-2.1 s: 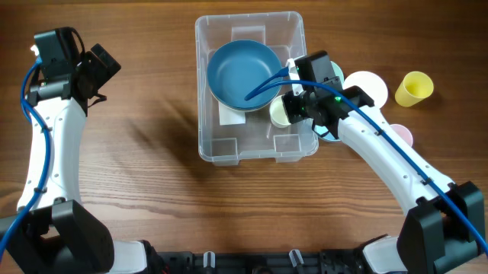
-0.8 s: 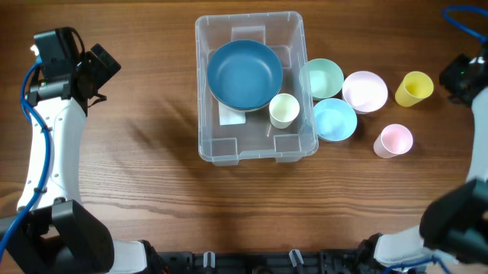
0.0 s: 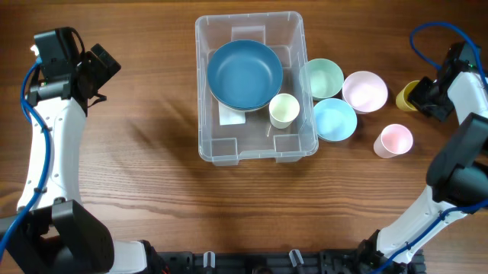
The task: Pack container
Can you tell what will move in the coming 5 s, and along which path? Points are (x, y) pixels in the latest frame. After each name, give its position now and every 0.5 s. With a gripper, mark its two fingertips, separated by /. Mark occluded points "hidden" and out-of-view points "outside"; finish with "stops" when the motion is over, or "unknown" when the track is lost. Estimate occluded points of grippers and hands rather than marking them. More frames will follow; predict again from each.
yellow cup: (412, 95) (398, 54) (309, 71) (286, 89) (286, 98) (284, 108) stops
robot's right gripper: (420, 107)/(420, 107) (403, 42)/(403, 43) (304, 64)/(305, 64) (297, 91)/(298, 90) (294, 95)/(305, 92) (309, 89)/(330, 85) (407, 83)/(426, 91) (419, 114)/(436, 126) (408, 132)/(422, 145) (401, 139)/(412, 150) (405, 143)/(405, 143)

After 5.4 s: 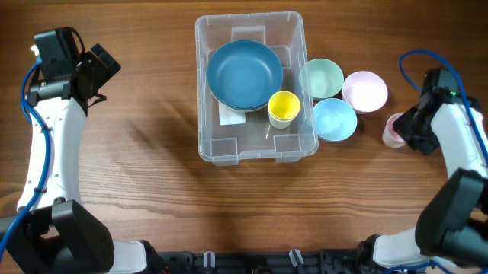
pink cup: (400, 130) (366, 118) (328, 107) (291, 97) (285, 104) stops
pale pink bowl: (364, 92) (364, 92) (364, 92) (364, 92) (364, 92) (364, 92) (364, 92) (364, 92) (364, 92) (367, 91) (375, 89)
robot's right gripper: (412, 139)/(412, 139) (407, 69)/(408, 69) (313, 69)/(313, 69) (303, 91)/(304, 91) (294, 91)/(312, 86) (346, 66)/(377, 69) (383, 66)/(413, 77) (368, 74)/(396, 83) (374, 81)/(400, 91) (373, 90)/(394, 97) (392, 99)/(392, 99)

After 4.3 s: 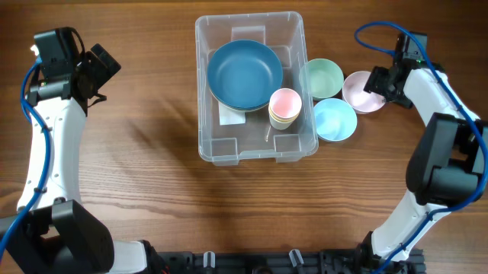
pale pink bowl: (364, 92) (372, 90) (391, 74) (406, 50) (337, 78) (269, 105) (229, 125) (232, 132) stops
robot's right gripper: (373, 87)/(399, 96) (387, 97)/(391, 98) (398, 101)/(398, 102) (441, 43)/(441, 43) (299, 50)/(300, 50) (248, 98)/(248, 98) (243, 111)/(250, 106) (253, 78)/(263, 73) (359, 44)/(389, 47) (341, 71)/(357, 73) (338, 77)/(346, 78)

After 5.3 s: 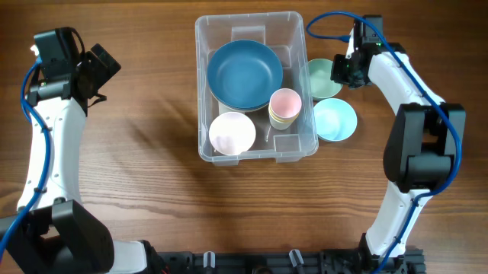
mint green bowl: (322, 79) (321, 77) (312, 73) (297, 69) (267, 81) (235, 115) (233, 132) stops
robot's right gripper: (338, 75)/(344, 76) (340, 78)/(340, 78) (367, 73)/(367, 73) (365, 31)/(365, 31) (282, 71)/(282, 71) (251, 102)/(252, 102) (242, 110)/(257, 101) (297, 72)/(319, 68) (366, 75)/(396, 83) (351, 116)/(371, 124) (350, 121)/(361, 127)

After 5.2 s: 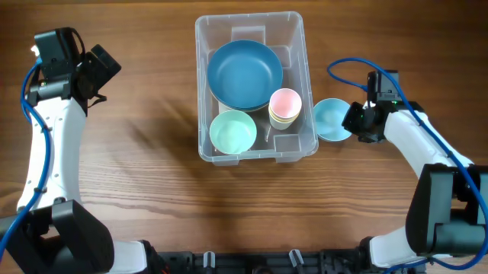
light blue bowl: (334, 119) (335, 116) (366, 71) (320, 66) (247, 116) (233, 130) stops
robot's right gripper: (351, 123)/(359, 127) (352, 124)/(353, 125) (382, 88)/(382, 88) (337, 57)/(337, 57) (252, 110)/(252, 110) (239, 122)/(252, 115) (306, 34)/(349, 28) (337, 24)/(383, 22) outside (383, 38)/(455, 17) (376, 138)/(442, 125)

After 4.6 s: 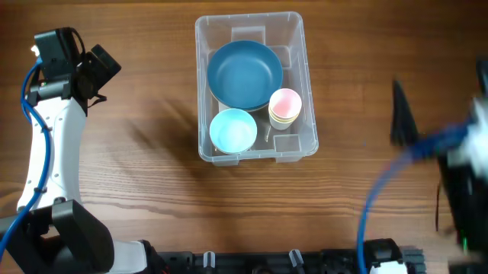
robot's left gripper: (78, 87)/(108, 61) (78, 87)/(108, 61) (78, 87)/(108, 61) (78, 87)/(108, 61) (78, 87)/(108, 61) (78, 87)/(108, 61) (78, 87)/(108, 61) (78, 87)/(108, 61) (78, 87)/(108, 61) (60, 74)/(94, 45) (41, 168)/(86, 143)
robot's right gripper: (397, 75)/(477, 53) (367, 134)/(428, 123) (354, 133)/(402, 126) (355, 134)/(399, 130) (347, 139)/(387, 138) stops

